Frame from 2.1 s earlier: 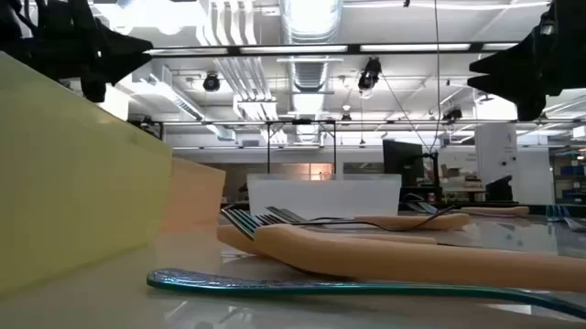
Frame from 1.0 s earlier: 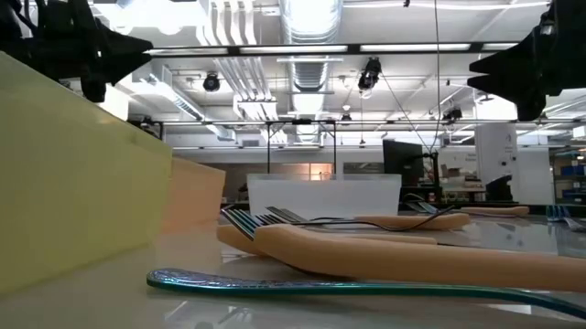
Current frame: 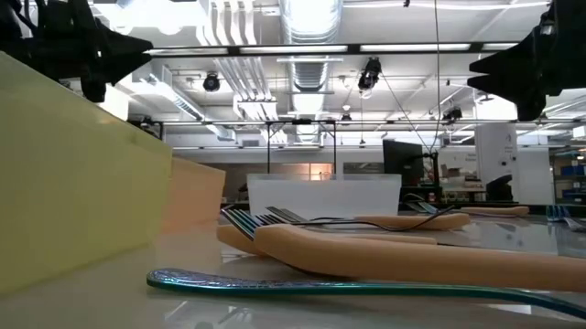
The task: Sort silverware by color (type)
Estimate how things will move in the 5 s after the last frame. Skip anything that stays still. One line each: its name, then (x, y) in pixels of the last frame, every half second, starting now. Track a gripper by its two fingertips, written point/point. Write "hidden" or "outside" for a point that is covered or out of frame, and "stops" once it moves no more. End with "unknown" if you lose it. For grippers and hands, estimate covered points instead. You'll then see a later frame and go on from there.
robot's right gripper: (465, 81)/(464, 90) (465, 81)/(464, 90) (465, 81)/(464, 90) (465, 81)/(464, 90) (465, 75)/(464, 85) (466, 42)/(464, 58) (470, 35)/(474, 46) (459, 23)/(466, 32) (437, 34)/(447, 38) (420, 49)/(431, 48) (493, 99)/(505, 93)

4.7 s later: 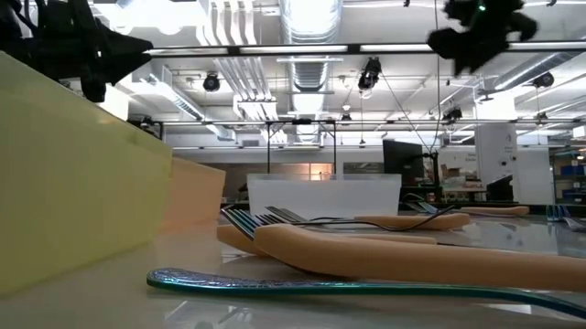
fork with peach handle: (480, 210) (480, 210) (480, 210) (480, 210) (480, 210) (480, 210) (477, 199) (400, 171) (339, 149) hidden hidden
robot's right gripper: (459, 76)/(471, 72) (489, 121)/(500, 116) (471, 153)/(480, 149) (471, 189)/(480, 187) (466, 206)/(476, 204) (470, 211)/(477, 210) (467, 193)/(468, 192) (375, 125)/(376, 125) (337, 157)/(338, 158) (344, 136)/(349, 139) (432, 172)/(438, 172)

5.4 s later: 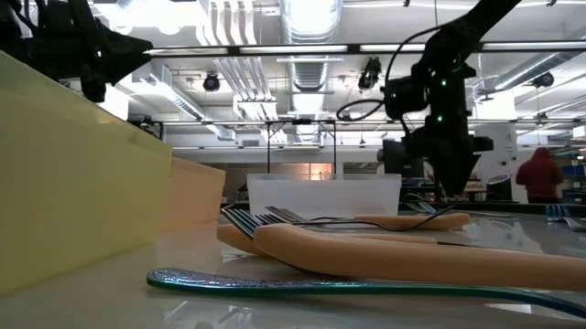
iridescent metal fork: (452, 212) (452, 212) (452, 212) (452, 212) (452, 212) (452, 212) (452, 212) (429, 181) (400, 141) (376, 136) (355, 138)
robot's left gripper: (151, 57)/(152, 47) (151, 57)/(152, 47) (151, 57)/(152, 47) (151, 57)/(152, 47) (151, 57)/(152, 47) (151, 57)/(152, 47) (151, 57)/(152, 47) (151, 57)/(152, 47) (151, 57)/(152, 47) (155, 67)/(156, 59) (149, 56)/(151, 47)
robot's right gripper: (452, 192)/(459, 190) (462, 208)/(469, 206) (460, 209)/(467, 207) (453, 201)/(461, 200) (448, 206)/(455, 205) (448, 213)/(455, 212) (446, 213)/(450, 213) (435, 200)/(435, 200) (393, 137)/(393, 137) (370, 120)/(370, 120) (349, 135)/(349, 135)

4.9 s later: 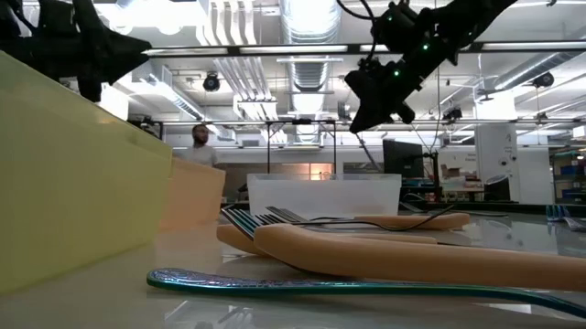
iridescent metal fork: (359, 138) (344, 138) (340, 133) (324, 116) (301, 87) (277, 91) (269, 94) (267, 90) (267, 88) stops
robot's left gripper: (149, 56)/(151, 47) (153, 67)/(156, 57) (159, 64)/(160, 52) (168, 71)/(169, 58) (202, 77)/(207, 68) (236, 77)/(243, 70) (241, 71)/(247, 63) (243, 64)/(249, 56) (254, 56)/(258, 49) (259, 58)/(259, 58) (258, 58)/(258, 58)
robot's right gripper: (351, 131)/(351, 131) (335, 123)/(335, 123) (332, 119)/(332, 119) (318, 107)/(318, 107) (297, 76)/(297, 76) (276, 84)/(276, 84) (266, 86)/(266, 86) (264, 82)/(264, 82) (260, 78)/(260, 78) (261, 78)/(261, 78) (262, 78)/(269, 77)

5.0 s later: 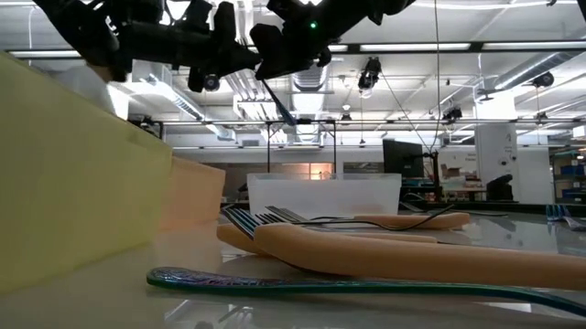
iridescent metal fork: (265, 84) (233, 102) (170, 110) (137, 121) (133, 128) (133, 126) hidden hidden hidden hidden hidden
robot's left gripper: (258, 58)/(258, 58) (236, 83)/(236, 83) (178, 78)/(178, 78) (148, 116)/(148, 116) (145, 111)/(150, 106) (128, 132)/(131, 126) (107, 156)/(108, 155) (130, 139)/(131, 138) (142, 128)/(143, 126) stops
robot's right gripper: (262, 78)/(269, 77) (304, 76)/(312, 77) (324, 103)/(332, 102) (328, 111)/(336, 109) (328, 111)/(336, 110) (329, 111)/(337, 110) (329, 111)/(337, 110) (352, 135)/(359, 134) (409, 181)/(418, 178) (438, 206)/(448, 204) (438, 210)/(447, 209)

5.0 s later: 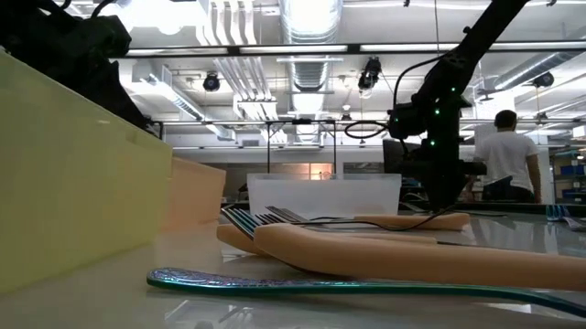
dark silver metal fork: (457, 213) (441, 192) (409, 143) (352, 90) (305, 103) (295, 89) (287, 78) (284, 73) (284, 70) (280, 60) (242, 46)
robot's left gripper: (145, 125)/(145, 124) (146, 124)/(147, 122) (171, 84)/(173, 82) (198, 61)/(203, 56) (233, 50)/(249, 42) (234, 45)/(252, 39) (247, 41)/(264, 32) (253, 38)/(266, 31) (264, 34)/(264, 34) (259, 27)/(259, 27) outside
robot's right gripper: (438, 210)/(447, 209) (441, 210)/(441, 210) (395, 135)/(395, 135) (340, 83)/(340, 83) (297, 95)/(297, 95) (285, 80)/(285, 80) (280, 69)/(280, 69) (278, 64)/(278, 64) (277, 63)/(277, 63) (290, 53)/(296, 52) (355, 71)/(362, 74)

